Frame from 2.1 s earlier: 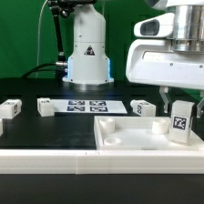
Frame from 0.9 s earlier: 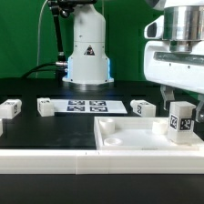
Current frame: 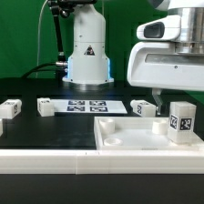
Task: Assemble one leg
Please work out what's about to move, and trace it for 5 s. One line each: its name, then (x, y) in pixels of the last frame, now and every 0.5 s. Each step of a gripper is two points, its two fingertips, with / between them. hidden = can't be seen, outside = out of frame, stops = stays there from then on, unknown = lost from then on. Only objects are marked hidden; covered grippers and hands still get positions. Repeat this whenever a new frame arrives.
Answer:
gripper: (166, 114)/outside (165, 116)/(202, 117) (171, 116)/(194, 117) (172, 116)/(190, 117) (174, 116)/(189, 119) (175, 115)/(184, 120) (175, 114)/(186, 122) (166, 114)/(196, 122) (162, 118)/(202, 123) (162, 118)/(202, 121) (167, 119)/(192, 121)

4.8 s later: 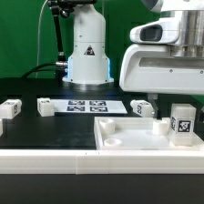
gripper: (159, 119)/(199, 121) (170, 120)/(188, 121) (171, 120)/(188, 123) (172, 120)/(181, 123) (175, 119)/(178, 123) (175, 115)/(183, 125) (175, 116)/(202, 123) (167, 116)/outside (168, 117)/outside (175, 119)/(198, 120) (174, 119)/(193, 120)

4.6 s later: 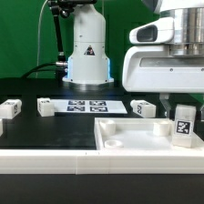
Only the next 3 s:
gripper: (174, 119)/(197, 120) (174, 119)/(192, 120) (174, 119)/(189, 122) (177, 118)/(185, 122) (180, 118)/(181, 122) (180, 116)/(181, 125) (177, 116)/(186, 126)

